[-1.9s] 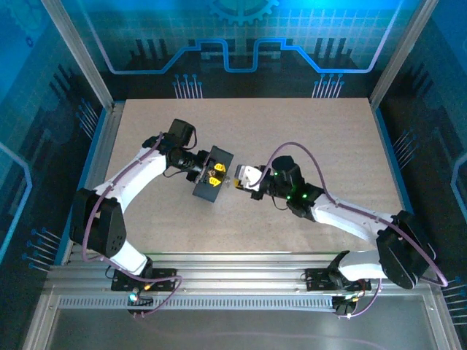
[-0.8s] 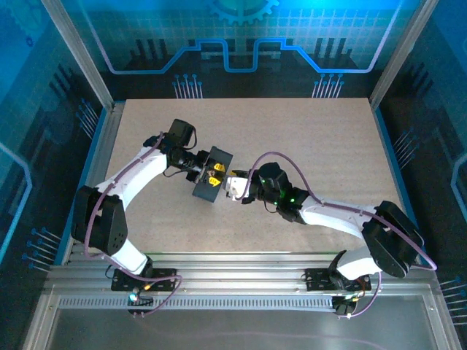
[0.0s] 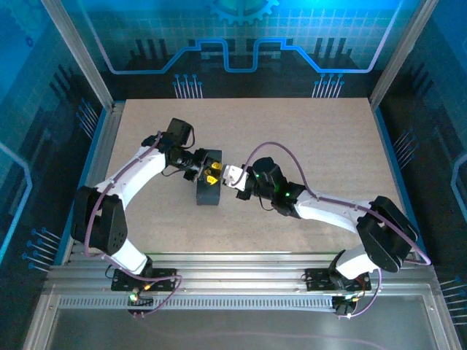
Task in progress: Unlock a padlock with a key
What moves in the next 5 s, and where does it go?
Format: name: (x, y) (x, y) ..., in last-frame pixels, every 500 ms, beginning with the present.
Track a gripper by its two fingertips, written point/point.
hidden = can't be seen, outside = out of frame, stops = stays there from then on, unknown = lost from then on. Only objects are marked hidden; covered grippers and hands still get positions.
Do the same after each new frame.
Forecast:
blue patterned tin box: (209, 177) (212, 176) (211, 176) (210, 174) (212, 173) (213, 172) stops
small black padlock: (215, 173) (215, 172) (215, 172) (214, 171) (216, 169) (219, 168) (221, 167) (220, 163) (222, 163) stops
silver keys on a ring: (223, 179) (224, 178) (224, 178) (223, 176) (224, 175) (226, 173) stops
left gripper: (221, 167)/(217, 181) (221, 166)/(216, 180) (221, 166)/(217, 180) (220, 164)/(215, 179) (214, 160)/(208, 173) (208, 155)/(199, 166) (201, 150)/(191, 158) (198, 146)/(189, 152) stops
right gripper: (223, 176)/(222, 179) (223, 174)/(224, 179) (221, 169)/(223, 178) (217, 173)/(220, 179) (218, 170)/(220, 176) (218, 166)/(221, 172) (219, 162)/(222, 168) (216, 157)/(219, 163) (222, 155)/(224, 161) (227, 157)/(230, 164) (222, 160)/(228, 169)

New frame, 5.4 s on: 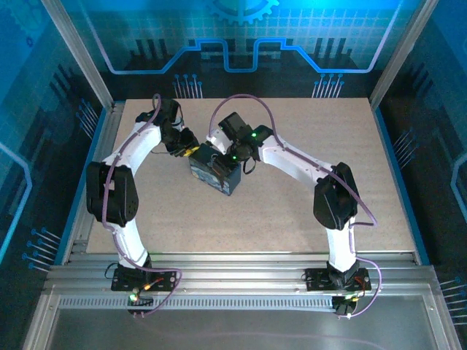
small black padlock: (223, 166) (223, 166) (223, 166) (238, 158) (254, 151) (271, 167) (274, 173) stops
silver keys on a ring: (228, 171) (228, 171) (227, 171) (242, 165) (257, 159) (274, 175) (279, 181) stops
left gripper: (199, 147)/(193, 152) (199, 147)/(193, 152) (199, 148)/(193, 152) (200, 147)/(191, 153) (200, 147)/(188, 154) (197, 145)/(186, 153) (193, 145)/(181, 154) stops
right gripper: (218, 163)/(225, 173) (218, 163)/(225, 171) (217, 162)/(222, 170) (234, 155)/(237, 162) (250, 148)/(252, 154) (268, 164)/(271, 170) (252, 159)/(256, 166) (223, 170)/(229, 178) (217, 172)/(223, 181) stops

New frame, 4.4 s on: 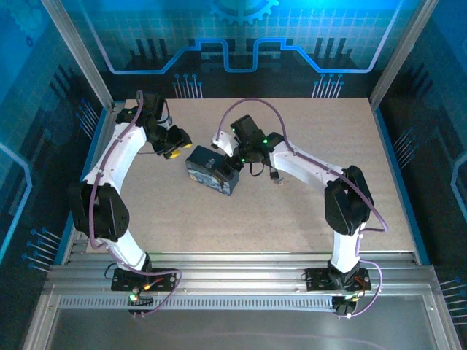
blue patterned tin box: (212, 171) (212, 171) (216, 169) (219, 168) (217, 172) (217, 169) (224, 160) (226, 160) (223, 161) (212, 162) (203, 164)
left gripper: (190, 146)/(180, 154) (190, 145)/(180, 153) (190, 147)/(179, 155) (190, 148)/(179, 156) (189, 148)/(178, 156) (194, 150)/(183, 158) (208, 156)/(196, 163) (214, 156)/(201, 163) (213, 155)/(200, 162) (203, 149)/(191, 156) (194, 143)/(184, 151)
right gripper: (216, 171)/(223, 180) (215, 173)/(222, 183) (219, 172)/(224, 182) (220, 170)/(225, 179) (216, 171)/(223, 181) (219, 170)/(230, 182) (227, 159)/(247, 174) (227, 160)/(248, 176) (228, 160)/(242, 168) (219, 160)/(236, 166) (230, 157)/(244, 162)

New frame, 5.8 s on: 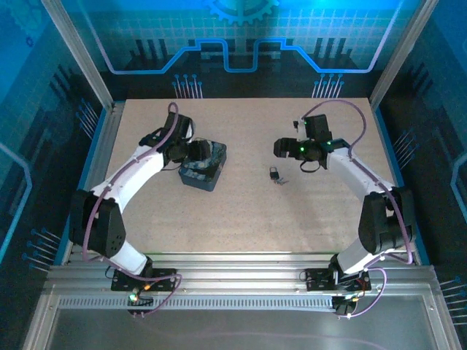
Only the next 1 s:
left gripper: (209, 149)/(204, 155) (185, 167)/(185, 175) (181, 163)/(181, 177)
right gripper: (276, 148)/(278, 155) (300, 169)/(301, 176) (297, 174)/(298, 182)

